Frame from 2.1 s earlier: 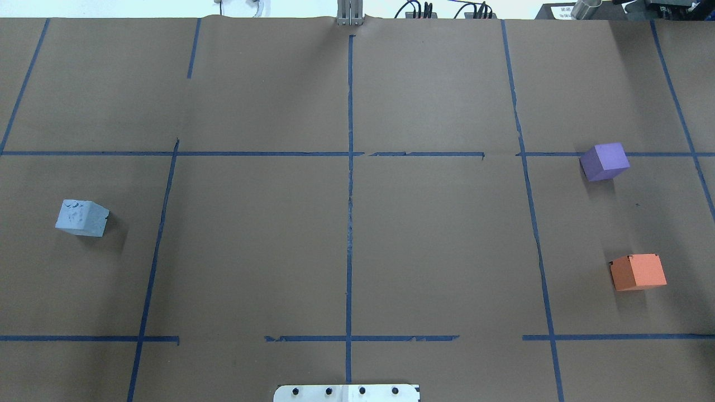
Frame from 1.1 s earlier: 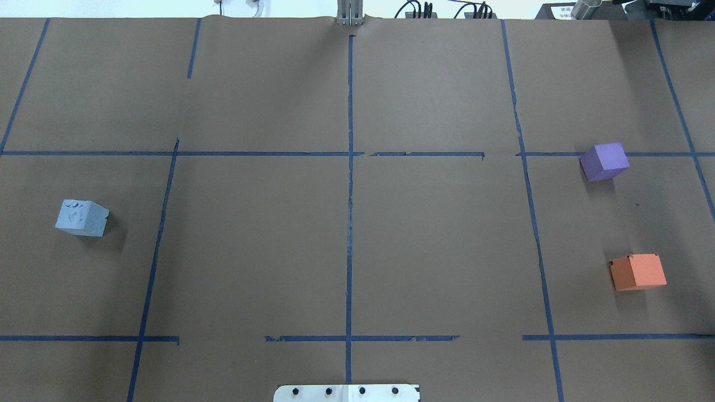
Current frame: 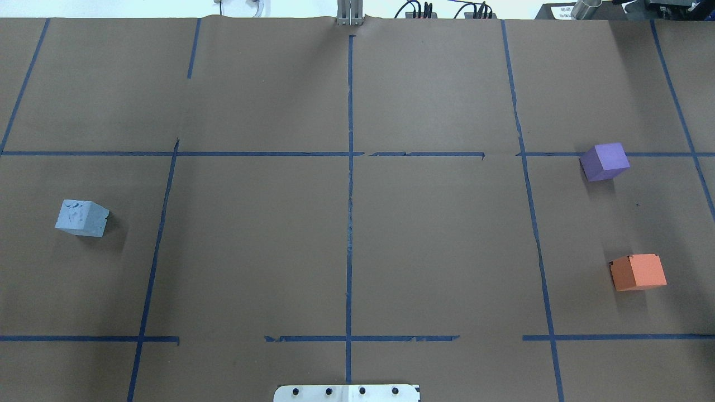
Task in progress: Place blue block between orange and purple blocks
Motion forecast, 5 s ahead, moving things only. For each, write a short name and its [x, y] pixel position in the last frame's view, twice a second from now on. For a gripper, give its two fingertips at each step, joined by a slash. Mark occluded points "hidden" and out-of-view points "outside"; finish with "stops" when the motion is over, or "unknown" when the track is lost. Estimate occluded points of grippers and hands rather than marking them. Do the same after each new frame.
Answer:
light blue block: [83, 218] [83, 218] [83, 218] [83, 218] [105, 211] [176, 193] [272, 206] [338, 217] [350, 219] stops
robot's left gripper: outside outside [30, 210]/[73, 212] [56, 217]/[97, 220] [81, 216]/[114, 220] [171, 196]/[194, 196] [278, 213]/[303, 215] [331, 219]/[355, 222] [331, 221]/[367, 225] [328, 207]/[372, 211] [233, 173]/[280, 174]
robot's right gripper: outside outside outside outside outside outside outside outside outside outside [595, 161]/[638, 156]

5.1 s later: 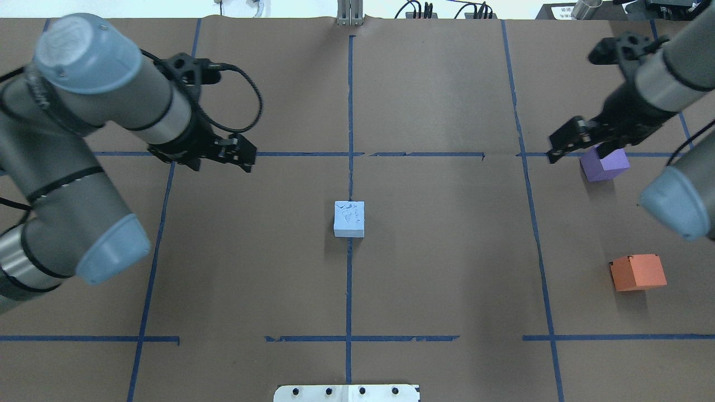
light blue block: [350, 219] [350, 219] [350, 219] [350, 219] [351, 215] [354, 210] [379, 204] [475, 196] [584, 203] [635, 211] [629, 215]
robot's left gripper: [207, 168]/[254, 169] [84, 171]/[132, 179] [22, 191]/[71, 202] [16, 193]/[66, 205] stops
robot's right gripper: [557, 161]/[601, 157] [412, 182]/[461, 183] [337, 183]/[383, 184] [326, 197]/[368, 197] [329, 216]/[370, 214] [335, 220]/[365, 218] [383, 199]/[409, 199] [499, 196]/[525, 195] [605, 205]/[632, 202] [623, 214]/[649, 211] [616, 218]/[642, 215]

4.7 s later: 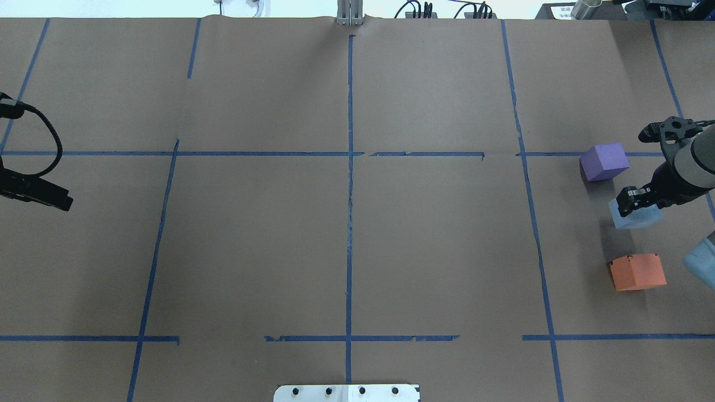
light blue block: [636, 212] [626, 216] stops
robot's left gripper: [16, 192]/[66, 203] [16, 192]/[66, 203] [16, 192]/[66, 203] [16, 192]/[66, 204] [15, 192]/[65, 204] outside/[33, 193] outside outside outside outside outside
robot's right gripper: [622, 215]/[648, 212] [613, 220]/[638, 216] [612, 222]/[637, 219] [607, 222]/[642, 217] [616, 204]/[659, 198] [709, 172]/outside outside outside outside outside outside

